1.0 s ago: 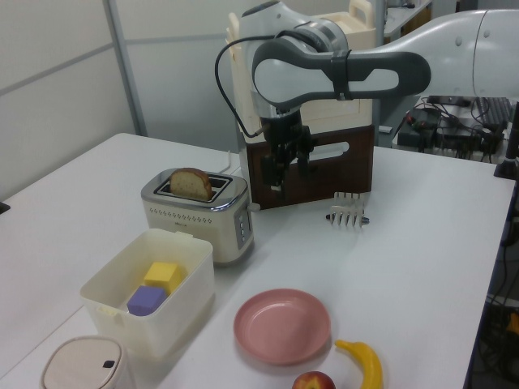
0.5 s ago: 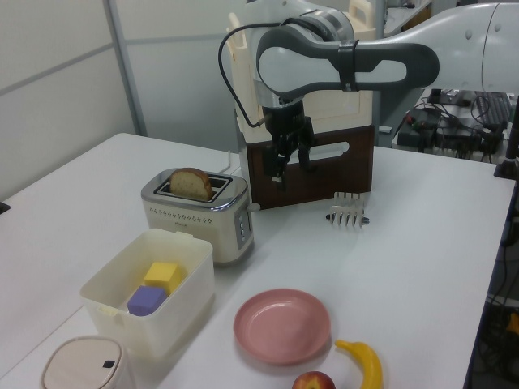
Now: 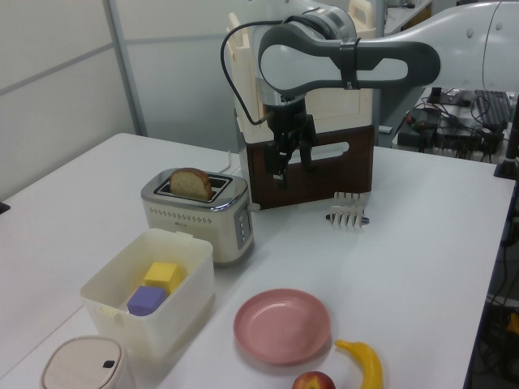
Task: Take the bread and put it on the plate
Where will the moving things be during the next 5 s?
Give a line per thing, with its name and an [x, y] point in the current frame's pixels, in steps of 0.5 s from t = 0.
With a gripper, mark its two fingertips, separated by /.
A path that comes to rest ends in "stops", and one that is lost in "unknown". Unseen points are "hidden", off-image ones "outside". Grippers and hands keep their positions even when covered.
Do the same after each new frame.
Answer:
slice of bread: [192, 196] [192, 196] [192, 196] [192, 196] [192, 196] [193, 191] [185, 176] [172, 147] [182, 138] [220, 193] [265, 231]
gripper: [306, 165]/[284, 186] [302, 169]/[283, 190] [275, 172]/[255, 193] [245, 162]/[226, 183] [221, 172]/[204, 190] [206, 179]/[202, 183] [197, 165]/[194, 167] [184, 132]/[182, 134] [197, 128]/[194, 129] [227, 169]/[224, 171] [268, 202]/[267, 204]

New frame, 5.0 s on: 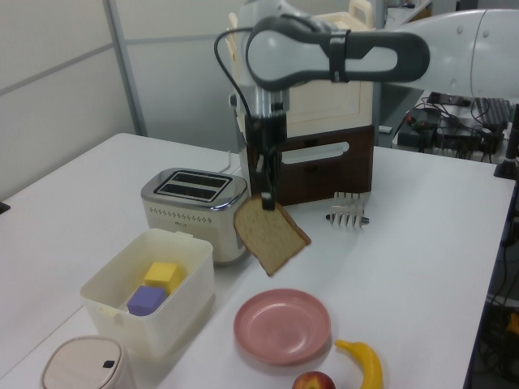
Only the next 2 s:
slice of bread: [269, 234] [283, 290] [276, 315] [281, 323] [281, 323]
gripper: [270, 207]/[268, 208] [277, 260]/[277, 261] [283, 265]/[281, 279] [282, 234]/[276, 258] [280, 193]/[264, 219]

